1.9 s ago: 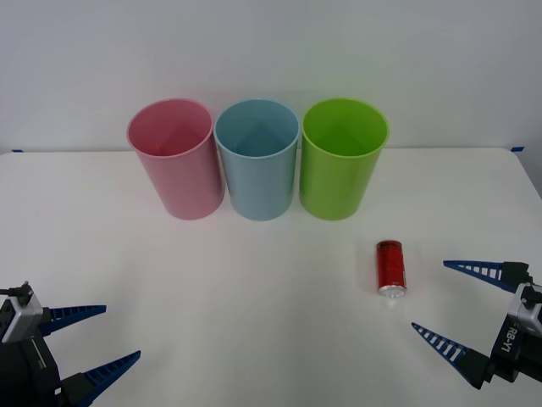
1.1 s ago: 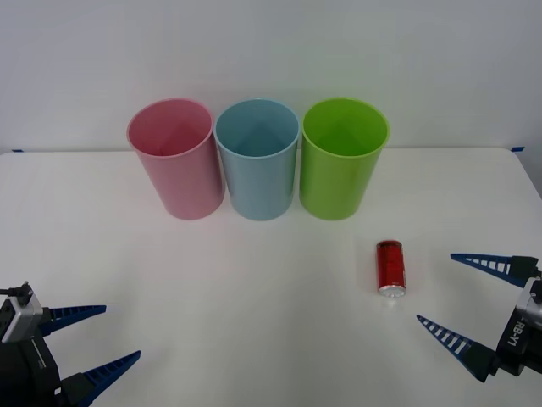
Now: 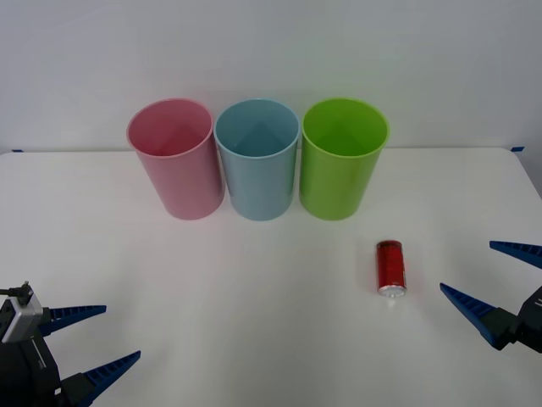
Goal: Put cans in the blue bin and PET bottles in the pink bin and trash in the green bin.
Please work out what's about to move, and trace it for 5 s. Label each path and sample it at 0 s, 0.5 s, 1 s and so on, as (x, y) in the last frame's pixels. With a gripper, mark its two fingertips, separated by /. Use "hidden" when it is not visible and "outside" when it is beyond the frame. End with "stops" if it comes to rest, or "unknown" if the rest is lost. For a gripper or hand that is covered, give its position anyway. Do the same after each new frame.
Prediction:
red soda can: (390, 269) (390, 269) (390, 269) (390, 269) (390, 269) (390, 269) (390, 269) (390, 269) (389, 268) (383, 253) (395, 240)
robot's right gripper: (446, 286)/(492, 246) (439, 276)/(490, 250) (426, 259)/(477, 243) (406, 259)/(454, 247) (389, 268)/(434, 257) (373, 270)/(416, 261) (365, 271)/(407, 263) (363, 271)/(398, 264) (378, 267)/(384, 266) (371, 255)/(377, 254) (378, 236)/(382, 233)

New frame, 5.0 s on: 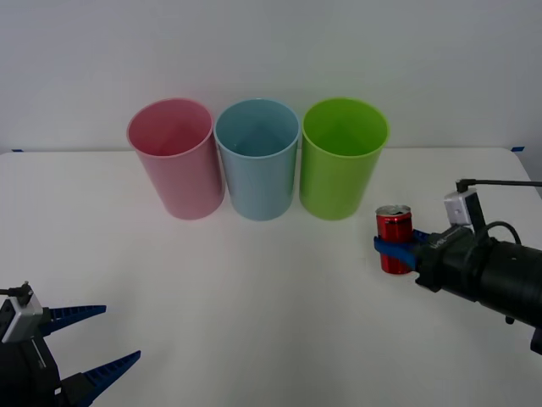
red soda can: (395, 240) (450, 234) (427, 159) (370, 100) (302, 73) (268, 77) (259, 93) (256, 100) (254, 118) hidden hidden
robot's right gripper: (378, 236)/(382, 233) (428, 231)/(431, 226) (419, 162)/(423, 156) (347, 85)/(353, 81) (280, 64)/(286, 60) (247, 70)/(253, 66) (244, 97)/(249, 92) (242, 100)/(248, 96) (234, 105)/(253, 92) (222, 114)/(264, 85) (229, 79)/(273, 50)

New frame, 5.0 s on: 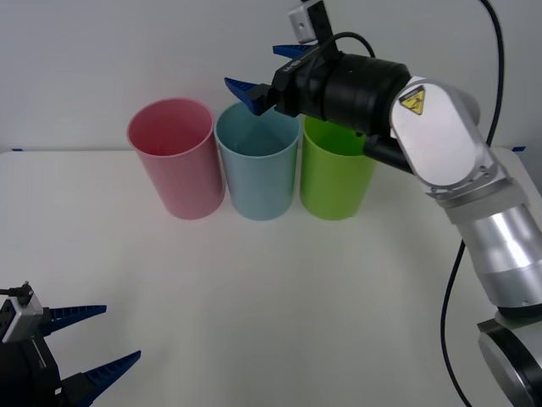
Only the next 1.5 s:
robot's right gripper: (229, 79)/(273, 50) (313, 134)/(351, 92) (379, 243)/(409, 189) (405, 307)/(434, 249)

